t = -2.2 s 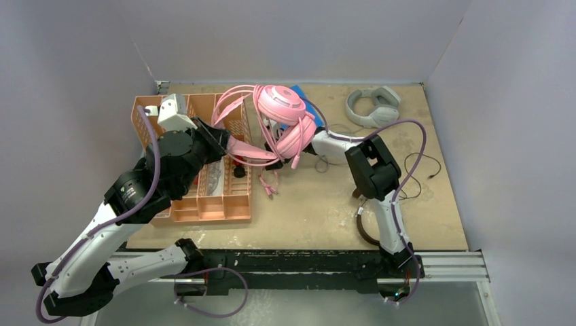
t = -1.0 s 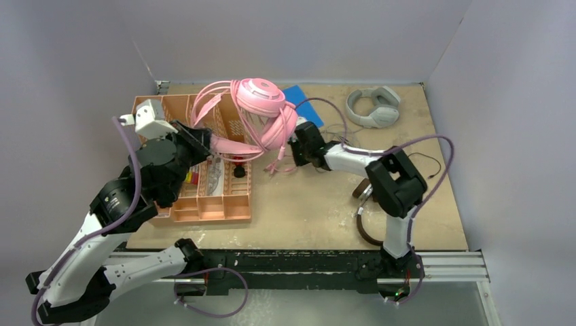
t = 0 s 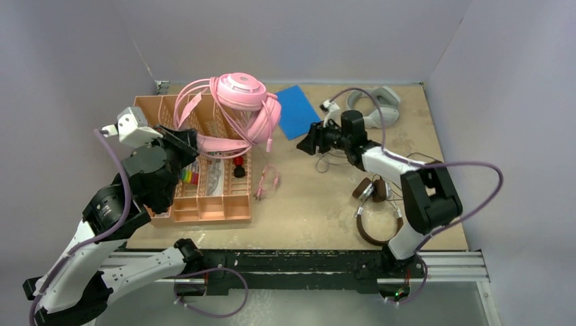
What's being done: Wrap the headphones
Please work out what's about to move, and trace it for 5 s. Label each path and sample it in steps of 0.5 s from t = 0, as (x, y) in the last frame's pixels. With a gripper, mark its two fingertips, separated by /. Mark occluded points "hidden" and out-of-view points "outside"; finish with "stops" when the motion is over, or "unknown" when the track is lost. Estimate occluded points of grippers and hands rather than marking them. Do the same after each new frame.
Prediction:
pink headphones with cable: (232, 114) (233, 116) (233, 117) (226, 118) (220, 118) (214, 119) (212, 121) (239, 125) (293, 154) (302, 159) (301, 159)
robot's left gripper: (191, 130)/(193, 128) (193, 131)/(195, 130) (195, 131)/(197, 130) (196, 131)/(198, 130) (194, 131)/(196, 130) (174, 140)/(176, 138) (171, 147)/(173, 145) (212, 138)/(214, 137) (259, 157)/(261, 157) (270, 165)/(271, 164) (265, 167)/(278, 162)
robot's right gripper: (297, 146)/(307, 142) (271, 176)/(274, 164) (260, 168)/(262, 156) (253, 173)/(254, 162) (268, 160)/(269, 160) (350, 149)/(350, 149) (365, 158)/(365, 158) (335, 141)/(335, 141) (348, 160)/(348, 160) (348, 172)/(348, 172) (345, 174)/(345, 174)

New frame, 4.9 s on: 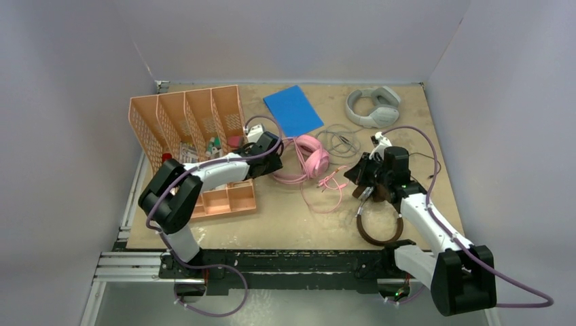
robot's left gripper: (267, 168)/(277, 164) (281, 163)/(300, 160) (311, 183)/(326, 182) (318, 190)/(327, 189) (320, 189)/(321, 189) (309, 190)/(309, 190) (306, 194)/(307, 194) (305, 193)/(306, 193) (305, 192)/(306, 192) (297, 189)/(298, 188) (296, 192)/(297, 192)
robot's right gripper: (346, 173)/(346, 173) (343, 174)/(343, 174) (340, 174)/(340, 174) (339, 174)/(339, 174) (336, 172)/(336, 172) (336, 189)/(340, 190) (322, 183)/(337, 179) (320, 188)/(329, 185) (321, 190)/(324, 189) (318, 191)/(318, 191) (337, 190)/(337, 190)

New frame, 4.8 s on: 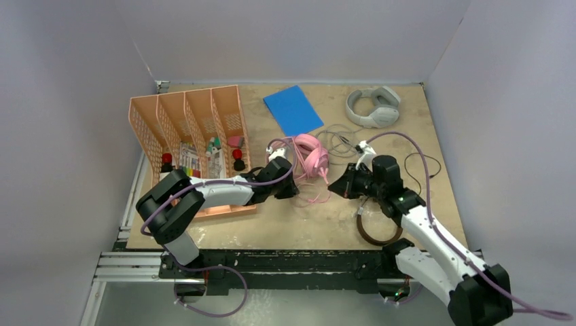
pink headphones with cable: (300, 159) (300, 159) (300, 159) (301, 159) (297, 150) (283, 125) (272, 100) (277, 85) (285, 85) (291, 110) (285, 110)
robot's left gripper: (296, 191)/(297, 191) (282, 184)/(296, 185) (263, 160)/(280, 159) (264, 166)/(276, 166) (264, 154)/(266, 154) (243, 116)/(244, 116) (222, 102)/(223, 101) (214, 79)/(215, 78) (239, 83)/(241, 82) (258, 108)/(260, 108) (245, 104)/(247, 104)
robot's right gripper: (329, 187)/(329, 187) (341, 197)/(341, 197) (341, 194)/(341, 194) (341, 193)/(341, 193) (342, 193)/(342, 193) (327, 193)/(327, 193) (343, 172)/(343, 172) (333, 164)/(333, 164) (362, 144)/(362, 144) (368, 98)/(368, 98) (330, 148)/(339, 144)

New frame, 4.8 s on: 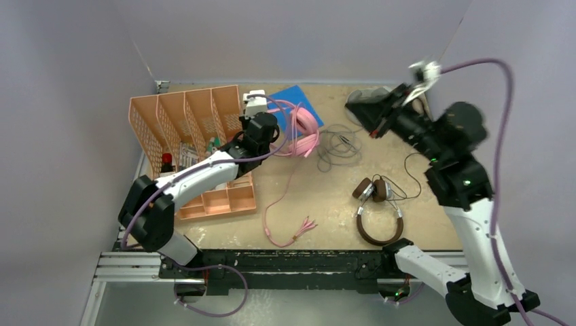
pink headphones with cable: (292, 129) (277, 88) (272, 79) (267, 76) (264, 69) (264, 59) (271, 95) (276, 130) (276, 152) (280, 162) (278, 149)
robot's left gripper: (253, 121)/(255, 121) (233, 88)/(234, 87) (223, 81)/(224, 80) (217, 79)/(219, 78) (215, 79)/(216, 78) (213, 64)/(215, 63) (220, 80)/(222, 79) (229, 116)/(231, 116) (237, 135)/(239, 136) (244, 144)/(246, 144) (233, 134)/(235, 134)
robot's right gripper: (346, 100)/(346, 100) (316, 155)/(334, 146) (272, 163)/(285, 150) (270, 158)/(284, 148) (266, 163)/(270, 160) (275, 179)/(275, 179) (293, 182)/(293, 182) (306, 139)/(306, 139) (305, 121)/(306, 119) (299, 125)/(303, 119) (297, 158)/(312, 146)

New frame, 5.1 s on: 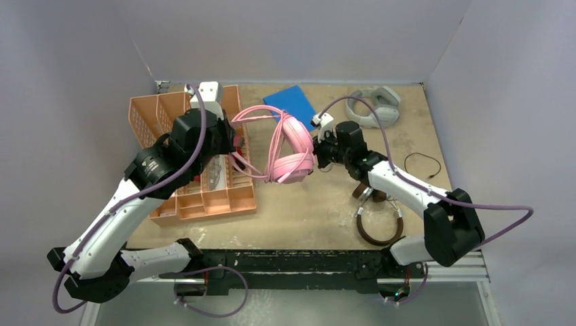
pink headphones with cable: (277, 146) (279, 138) (281, 132) (284, 126) (286, 120) (291, 128) (295, 142) (300, 156) (304, 169) (306, 182) (305, 182)
robot's left gripper: (232, 130)/(234, 130) (232, 124)/(234, 124) (233, 118)/(235, 118) (222, 112)/(224, 112) (234, 111)/(235, 110) (245, 128)/(247, 127) (250, 140)/(252, 140) (262, 150)/(264, 150) (270, 165)/(271, 165) (274, 173)/(276, 173) (272, 173)/(274, 173)
robot's right gripper: (295, 162)/(312, 150) (294, 162)/(306, 145) (286, 165)/(292, 151) (284, 172)/(285, 171) (279, 194)/(279, 194) (285, 189)/(285, 189) (277, 184)/(278, 184) (283, 167)/(285, 168) (286, 170)/(296, 175) (283, 161)/(300, 167) (293, 136)/(315, 134)

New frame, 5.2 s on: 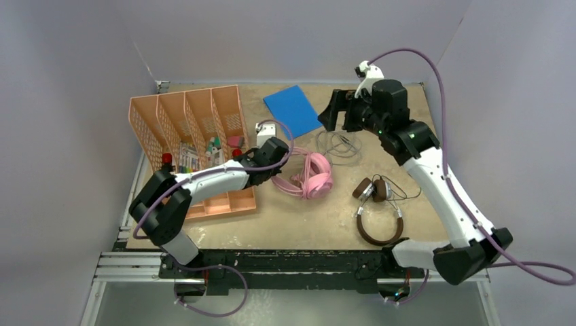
pink headphones with cable: (303, 175) (306, 160) (300, 161) (295, 161) stops
brown headphones with cable: (379, 211) (379, 211) (379, 211) (379, 211) (379, 211) (379, 211) (378, 208) (370, 192) (362, 175) (357, 161) (361, 168)
robot's left gripper: (270, 164)/(271, 164) (273, 155)/(274, 155) (263, 159)/(269, 159) (258, 146)/(277, 145) (263, 113)/(284, 115) (267, 126)/(286, 130) (257, 128)/(275, 130) (273, 130)/(289, 129) (315, 168)/(333, 172) (314, 175)/(331, 177) (321, 166)/(323, 167)
robot's right gripper: (319, 117)/(344, 114) (331, 130)/(357, 124) (332, 131)/(358, 125) (335, 137)/(362, 130) (336, 167)/(362, 169) (344, 199)/(368, 210) (348, 214)/(358, 218) (334, 173)/(337, 176) (340, 149)/(340, 152) (344, 141)/(344, 145) (352, 132)/(353, 152)

